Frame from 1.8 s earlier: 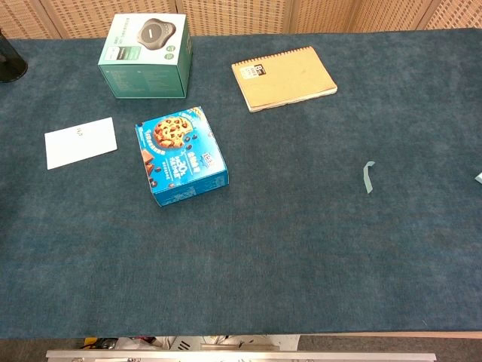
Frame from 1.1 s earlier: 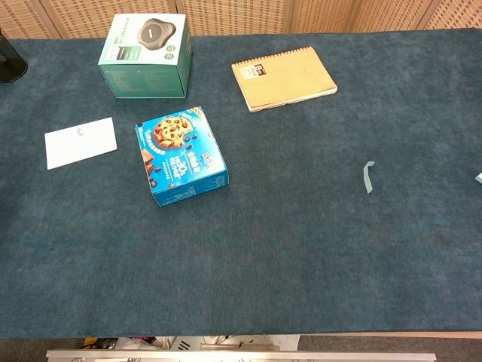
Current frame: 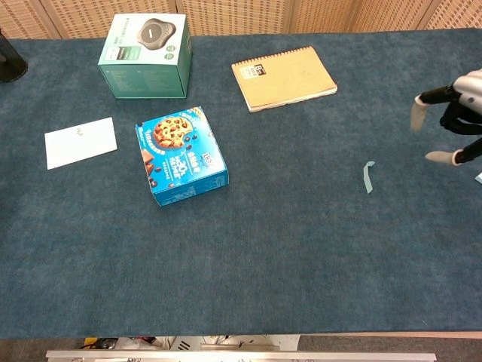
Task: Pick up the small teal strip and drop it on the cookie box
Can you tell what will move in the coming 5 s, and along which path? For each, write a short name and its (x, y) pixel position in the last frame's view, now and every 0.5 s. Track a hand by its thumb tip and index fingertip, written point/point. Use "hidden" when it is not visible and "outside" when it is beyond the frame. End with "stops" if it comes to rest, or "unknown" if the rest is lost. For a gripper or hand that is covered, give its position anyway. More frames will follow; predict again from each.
small teal strip: (368, 176) (368, 176) (368, 176) (368, 176) (368, 176) (368, 176) (368, 176) (368, 177) (369, 177) (365, 169) (322, 150)
right robot hand: (427, 156)/(415, 129) (386, 173)/(374, 161) (387, 175)/(374, 164) (386, 177)/(374, 168) (381, 178)/(369, 169) (376, 178)/(364, 169) (375, 179)/(363, 171) (374, 181)/(365, 174) (372, 179)/(368, 176) (363, 172)/(361, 169) (323, 148)/(320, 144)

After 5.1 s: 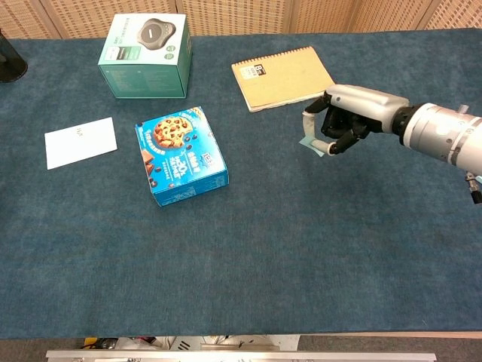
small teal strip: (312, 146) (252, 140) (213, 138) (185, 130) (185, 134) (182, 135) (178, 136) stops
left robot hand: outside outside outside outside outside outside outside (3, 146)/(34, 88) (73, 136)/(118, 111) (120, 139)/(160, 119) (145, 149)/(184, 134)
right robot hand: (313, 143)/(310, 138) (253, 137)/(251, 132) (214, 137)/(216, 131) (186, 128)/(190, 123) (187, 127)/(183, 122) (188, 125)/(185, 103) (218, 86)/(220, 52) (297, 63)/(289, 26) (370, 41)/(361, 1) (398, 56)/(386, 14) (418, 77)/(406, 34)

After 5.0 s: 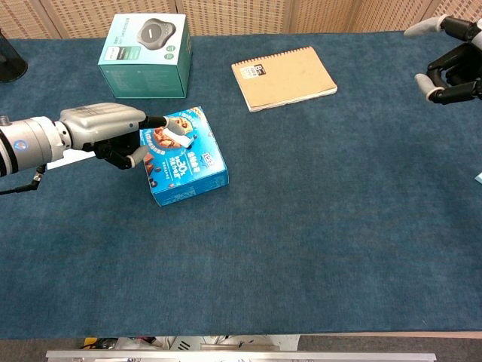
small teal strip: (178, 137) (178, 137) (184, 135) (188, 135) (188, 136) (188, 136) (189, 140) stops
left robot hand: (145, 149)/(184, 134) (153, 152)/(188, 140) (155, 157)/(189, 147) (154, 160)/(188, 150) (152, 159)/(186, 150) (157, 161)/(192, 152) (157, 167)/(191, 156) (159, 164)/(194, 153) (158, 167)/(193, 157) stops
right robot hand: (418, 77)/(406, 34) (432, 73)/(420, 29) (437, 72)/(427, 27) (444, 70)/(433, 25) (448, 67)/(438, 22) (452, 66)/(443, 21) (456, 65)/(447, 20) (456, 65)/(447, 20) (460, 63)/(450, 19) stops

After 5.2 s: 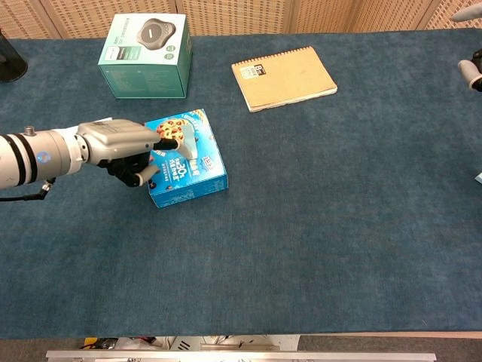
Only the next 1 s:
left robot hand: (156, 168)/(191, 158) (139, 146)/(176, 130) (60, 123)/(80, 67)
right robot hand: (461, 64)/(452, 19) (480, 53)/(476, 5) outside

